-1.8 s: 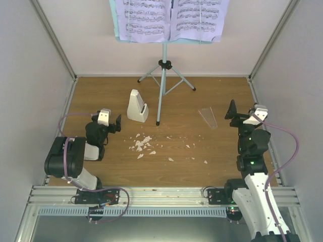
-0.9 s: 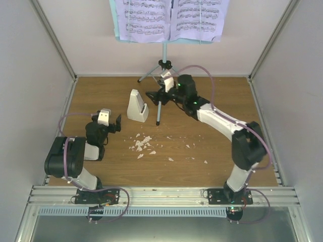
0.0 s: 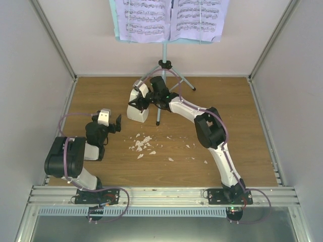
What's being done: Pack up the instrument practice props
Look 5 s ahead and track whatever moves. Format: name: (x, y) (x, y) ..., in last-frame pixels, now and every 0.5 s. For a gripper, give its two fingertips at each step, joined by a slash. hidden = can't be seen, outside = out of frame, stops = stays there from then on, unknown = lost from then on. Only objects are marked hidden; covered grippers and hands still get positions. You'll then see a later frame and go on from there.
white metronome: (137, 107) (137, 110) (147, 111) (168, 126) (173, 135) (173, 136) (174, 138) stops
robot's left gripper: (104, 112)/(121, 115) (104, 112)/(121, 115) (97, 101)/(114, 100) (97, 91)/(116, 94) (93, 106)/(113, 109) (89, 106)/(110, 109) (88, 107)/(109, 109) (84, 108)/(106, 109) (82, 108)/(104, 108) (84, 108)/(106, 109) (84, 110)/(106, 111)
robot's right gripper: (129, 103)/(135, 95) (129, 106)/(134, 98) (136, 102)/(143, 92) (164, 122)/(175, 116) (166, 124)/(179, 120) (167, 126)/(180, 123) (166, 127)/(181, 124) (168, 116)/(187, 112) (196, 116)/(213, 118) (190, 133)/(200, 135) (187, 137)/(193, 138)

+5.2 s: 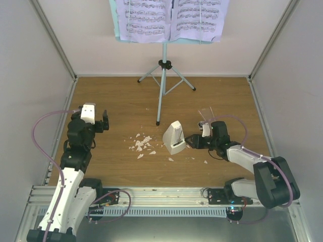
white metronome: (174, 139) (174, 139) (174, 139) (170, 141) (167, 143) stops
robot's left gripper: (84, 110)/(106, 111) (85, 111)/(107, 112) (84, 111)/(106, 112) (84, 111)/(106, 112) (83, 110)/(105, 111) (83, 110)/(105, 111) (81, 110)/(103, 110) (81, 110)/(103, 110) (89, 105)/(110, 106) (96, 90)/(117, 93) (96, 91)/(117, 96)
robot's right gripper: (185, 139)/(191, 139) (181, 141)/(185, 140) (181, 140)/(185, 138) (177, 145)/(180, 143) (172, 151)/(177, 147) (180, 147)/(185, 146) (174, 153)/(179, 152) (167, 155)/(173, 153) (175, 145)/(187, 137) (181, 120)/(189, 117) (170, 132)/(175, 131)

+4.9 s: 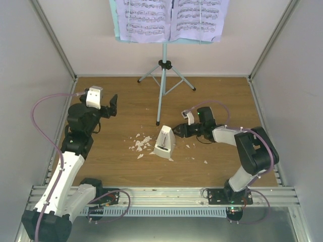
white metronome: (165, 143) (162, 148) (159, 153) stops
robot's left gripper: (96, 91)/(117, 95) (100, 92)/(121, 97) (100, 93)/(122, 98) (100, 93)/(121, 98) (102, 94)/(123, 99) stops
robot's right gripper: (171, 131)/(176, 130) (169, 147)/(173, 145) (172, 142)/(182, 130) (156, 155)/(167, 138) (152, 153)/(164, 137) (155, 149)/(163, 139) (156, 148)/(163, 140) (158, 148)/(165, 141) stops

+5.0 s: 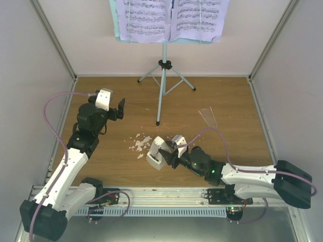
robot's left gripper: (104, 94)/(124, 99) (104, 94)/(125, 99) (104, 94)/(125, 100) (104, 94)/(125, 100) (105, 94)/(125, 100) (105, 94)/(126, 100) (105, 94)/(126, 100) (105, 94)/(126, 100) (106, 94)/(126, 100) (109, 95)/(129, 102) (140, 108)/(153, 120)
robot's right gripper: (159, 149)/(167, 142) (157, 149)/(166, 141) (157, 148)/(165, 141) (156, 146)/(164, 140) (155, 145)/(165, 138) (154, 145)/(165, 137) (152, 145)/(167, 135) (163, 140)/(179, 129) (183, 151)/(198, 149) (205, 133)/(221, 139) (209, 119)/(223, 122)

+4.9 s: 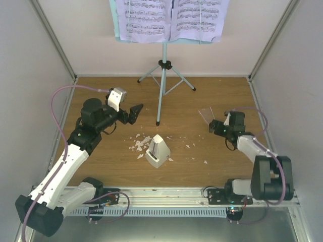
white metronome: (157, 152) (157, 152) (158, 152) (159, 153) (160, 151) (161, 138) (164, 131) stops
clear plastic metronome cover: (208, 117) (208, 117) (208, 117) (209, 115) (208, 115) (199, 125) (191, 130) (182, 141) (173, 151) (171, 163) (171, 168)
robot's left gripper: (126, 95)/(143, 106) (149, 127)/(160, 140) (153, 134)/(165, 146) (157, 135)/(166, 145) (160, 137)/(167, 144) (157, 122)/(167, 125) (158, 116)/(170, 117) (149, 108)/(170, 112) (136, 117)/(152, 131) (163, 154)/(166, 165) (165, 165)/(167, 175)
robot's right gripper: (210, 124)/(225, 129) (208, 116)/(219, 118) (210, 119)/(214, 120) (213, 122)/(213, 122) (215, 117)/(216, 117) (205, 128)/(205, 128) (197, 133)/(198, 133) (199, 123)/(199, 123) (181, 144)/(182, 144) (176, 163)/(177, 162) (175, 169)/(176, 168)

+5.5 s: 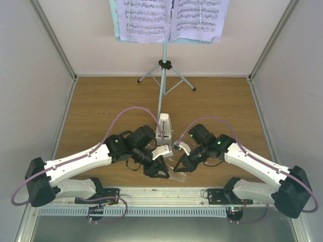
clear plastic metronome cover: (172, 172) (172, 172) (172, 172) (172, 173) (174, 176) (182, 149) (187, 131) (185, 129) stops
robot's left gripper: (168, 171)/(169, 177) (166, 173)/(167, 178) (165, 175)/(166, 178) (166, 177)/(166, 178) (168, 180)/(168, 180) (183, 155)/(183, 155) (183, 134)/(183, 134) stops
robot's right gripper: (174, 171)/(175, 170) (174, 171)/(175, 170) (174, 171)/(175, 170) (173, 171)/(174, 170) (175, 152)/(186, 144) (197, 114)/(210, 113) (199, 121)/(204, 117) (184, 129)/(186, 122) (187, 121)/(190, 116) (184, 122)/(188, 118) (184, 123)/(188, 119)

